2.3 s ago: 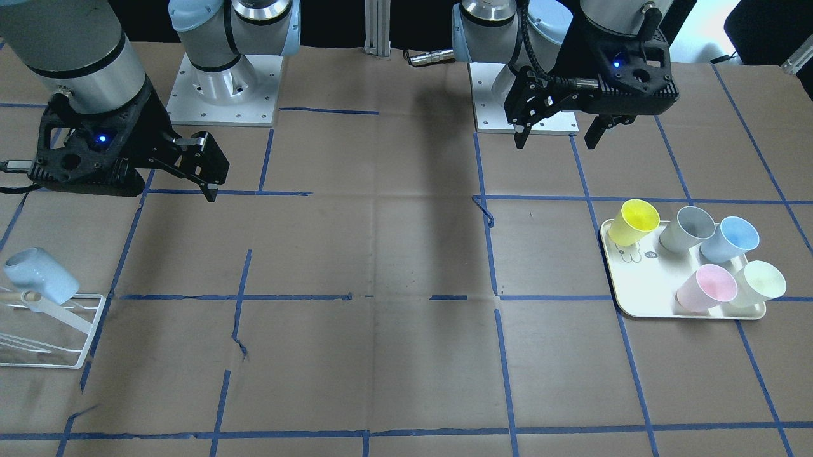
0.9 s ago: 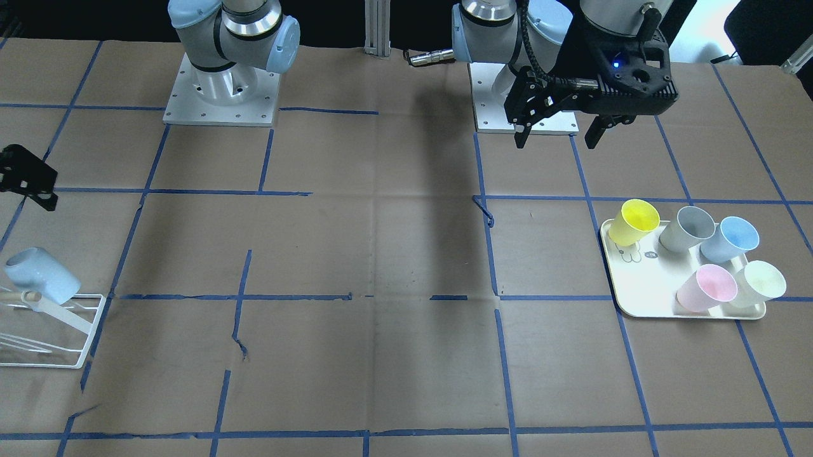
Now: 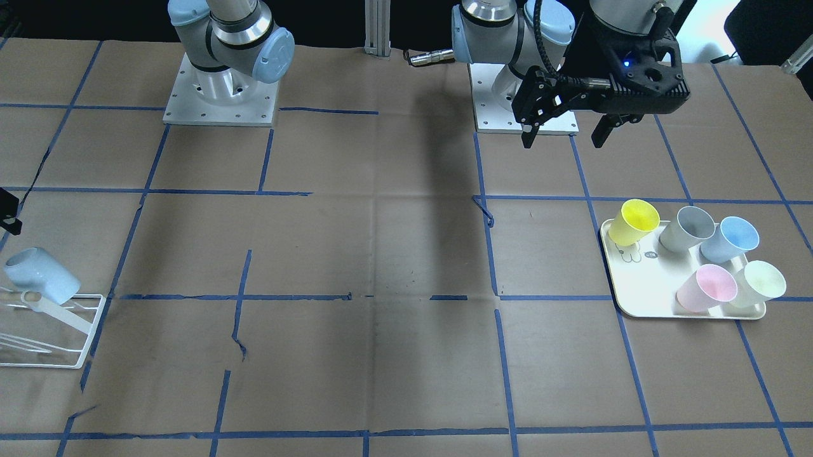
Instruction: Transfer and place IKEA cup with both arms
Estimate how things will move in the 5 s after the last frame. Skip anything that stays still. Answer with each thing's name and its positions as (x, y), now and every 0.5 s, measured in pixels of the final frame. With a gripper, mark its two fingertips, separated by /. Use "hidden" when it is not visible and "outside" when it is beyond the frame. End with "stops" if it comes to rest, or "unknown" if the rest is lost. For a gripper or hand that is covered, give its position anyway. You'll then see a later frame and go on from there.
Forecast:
light blue cup: (42, 274) (42, 274) (42, 274) (43, 275) (44, 276) (35, 278) (26, 271) (15, 248) (4, 224) (89, 179) (187, 134)
robot's left gripper: (591, 144)/(528, 144) (592, 144)/(528, 144) (592, 144)/(528, 144) (592, 144)/(528, 144) (592, 144)/(528, 144) (592, 144)/(528, 144) (593, 143)/(529, 143) (595, 136)/(532, 136) (597, 125)/(539, 120) (602, 112)/(560, 92) (574, 123)/(556, 86)
robot's right gripper: (17, 228)/outside (46, 241)/outside (55, 252)/outside (66, 250)/(11, 260) (63, 254)/(14, 262) (49, 262)/(9, 268) (36, 259)/outside (8, 240)/outside outside (87, 134)/(64, 150) (171, 104)/(164, 132)

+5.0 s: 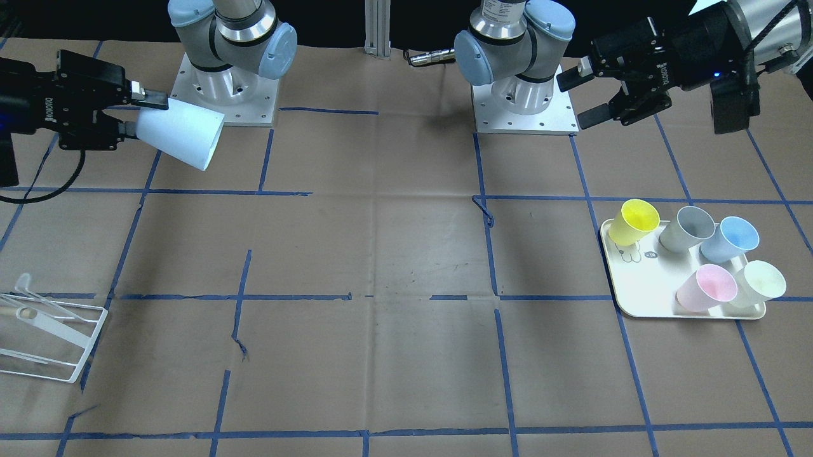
light blue cup: (182, 133) (242, 138) (303, 144) (346, 144) (374, 141) (400, 138) (399, 140) (416, 147) (433, 154) (481, 179) (560, 221)
robot's left gripper: (577, 121)/(557, 86) (545, 133)/(538, 88) (477, 127)/(470, 75) (465, 171)/(460, 119) (436, 168)/(428, 114) (423, 152)/(414, 102) (414, 133)/(412, 124) (417, 132)/(416, 129) (429, 134)/(428, 132) (471, 143)/(470, 142) (546, 200)/(544, 199)
robot's right gripper: (167, 104)/(159, 132) (216, 108)/(217, 141) (279, 115)/(280, 147) (352, 114)/(351, 146) (380, 111)/(377, 144) (383, 110)/(380, 143) (383, 109)/(380, 142) (376, 99)/(372, 145) (361, 99)/(356, 147) (332, 121)/(303, 164) (279, 158)/(223, 180)

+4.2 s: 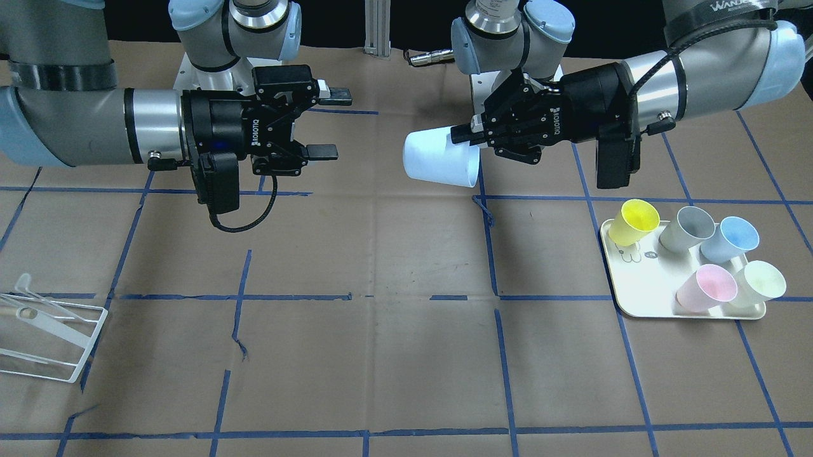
light blue cup: (442, 157) (521, 200) (600, 242) (641, 266) (646, 272) (647, 276) (642, 278) (639, 277) (639, 270) stops
robot's left gripper: (450, 138)/(450, 136) (505, 168)/(504, 167) (587, 229)/(585, 228) (637, 272)/(636, 272) (644, 275)/(642, 274) (636, 271)/(635, 271) (637, 270)/(635, 269) (641, 273)/(628, 271) (668, 268)/(620, 261) (678, 241)/(626, 232) (649, 200)/(590, 197)
robot's right gripper: (348, 100)/(335, 149) (312, 143)/(268, 176) (239, 174)/(173, 184) (213, 185)/(143, 184) (214, 187)/(145, 185) (213, 186)/(144, 183) (211, 185)/(142, 183) (211, 185)/(141, 182) (212, 178)/(143, 175) stops

